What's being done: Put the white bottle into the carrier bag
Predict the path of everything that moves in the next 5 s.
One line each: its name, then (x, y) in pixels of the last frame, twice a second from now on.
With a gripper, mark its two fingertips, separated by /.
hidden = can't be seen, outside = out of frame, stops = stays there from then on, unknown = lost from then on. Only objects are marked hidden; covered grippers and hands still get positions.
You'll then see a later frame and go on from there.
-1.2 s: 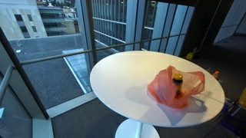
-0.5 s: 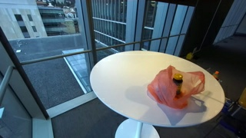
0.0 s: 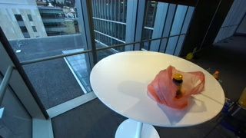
gripper: outside (242, 40)/(226, 45) (225, 40)/(208, 44) (223, 40)/(205, 43) (207, 50)/(192, 51) (196, 61)/(182, 62) (188, 70)/(174, 71) (184, 75)/(170, 76) (181, 77)/(169, 78) (177, 74)/(169, 74) (175, 63)/(166, 63)

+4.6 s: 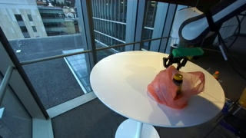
white bottle: hidden (172, 61) (178, 55) (180, 64) (181, 72) (177, 76) (172, 77) (171, 80) (171, 83) hidden hidden
gripper: (177, 72)/(168, 72) (176, 61)/(167, 61) (183, 55)/(173, 55) (186, 63)/(175, 64) (184, 71)/(174, 72) (180, 74)/(170, 75) (174, 74)/(164, 76) (173, 79)/(163, 80) (176, 75)/(161, 78) (181, 66)/(165, 68) (194, 56)/(179, 58)

